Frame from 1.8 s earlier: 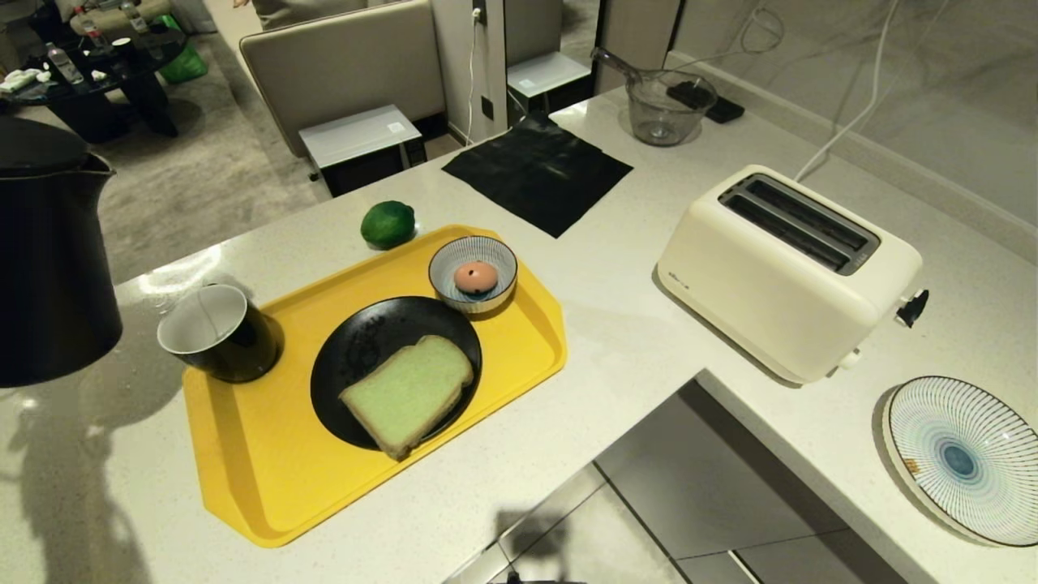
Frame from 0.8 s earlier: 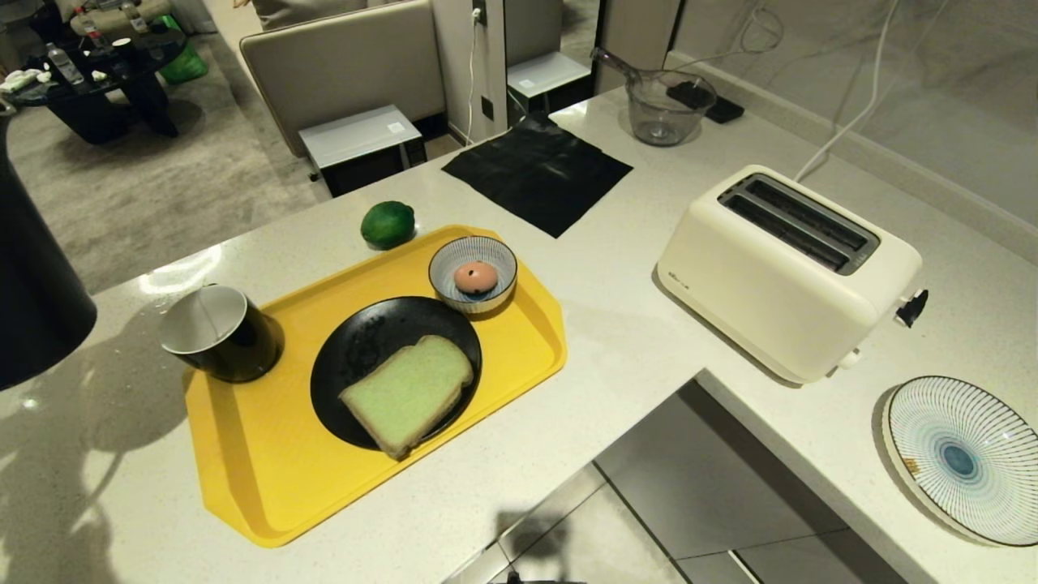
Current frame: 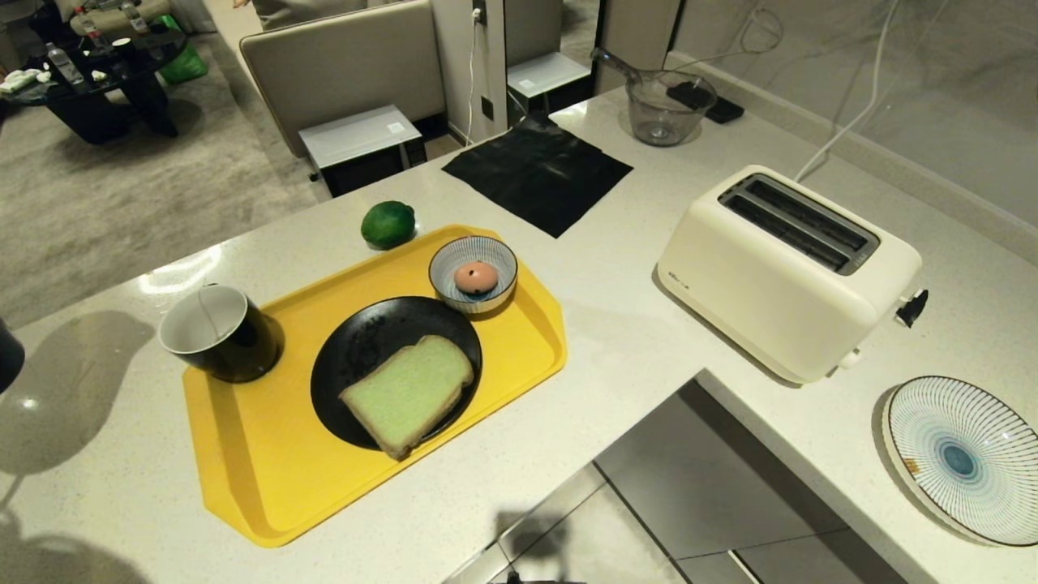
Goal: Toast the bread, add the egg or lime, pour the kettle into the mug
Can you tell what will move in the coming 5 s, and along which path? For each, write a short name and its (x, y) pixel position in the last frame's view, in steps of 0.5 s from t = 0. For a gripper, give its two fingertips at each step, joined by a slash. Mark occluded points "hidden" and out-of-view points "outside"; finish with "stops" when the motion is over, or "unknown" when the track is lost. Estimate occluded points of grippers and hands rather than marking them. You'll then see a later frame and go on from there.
black electric kettle: (3, 347) (15, 363) (44, 352) (57, 345) (65, 349) (66, 357) (66, 358) (70, 356) (78, 353) stops
robot's left gripper: outside outside outside outside outside outside outside outside/(0, 403) outside/(7, 413) outside outside

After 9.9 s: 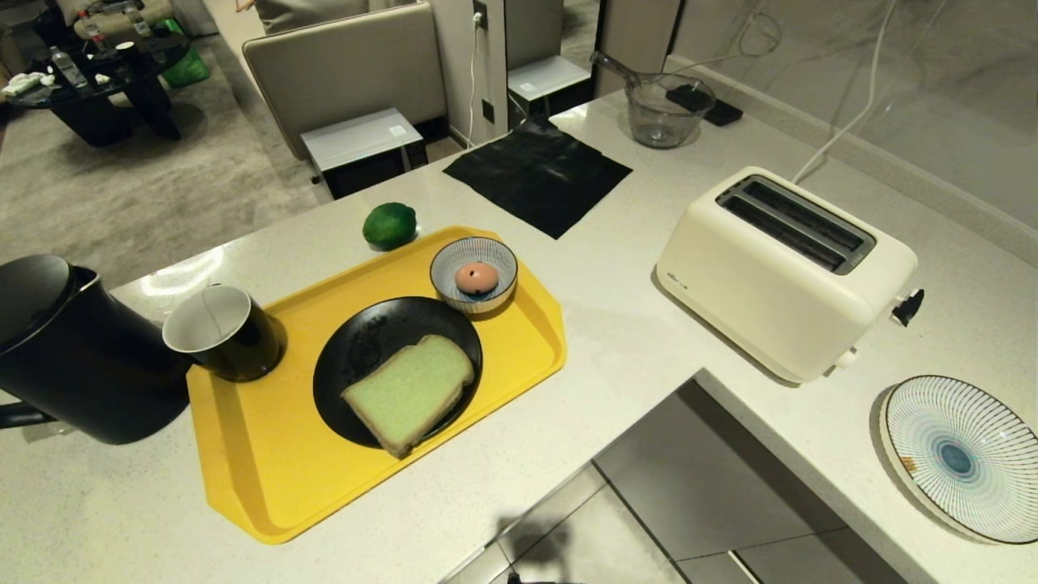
black electric kettle: (80, 352) (80, 352) (80, 352) (80, 352) (89, 333) (100, 309) (107, 295) (110, 294) (159, 272) (237, 244) (411, 203)

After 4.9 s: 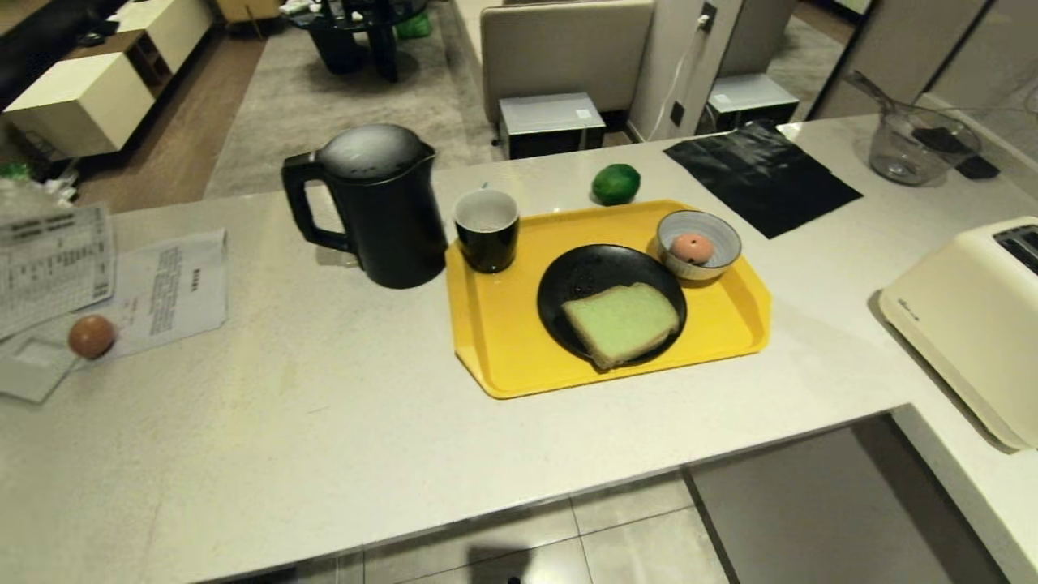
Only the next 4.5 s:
black electric kettle: (379, 206) (496, 194) (504, 193) (504, 193) (504, 205) stops

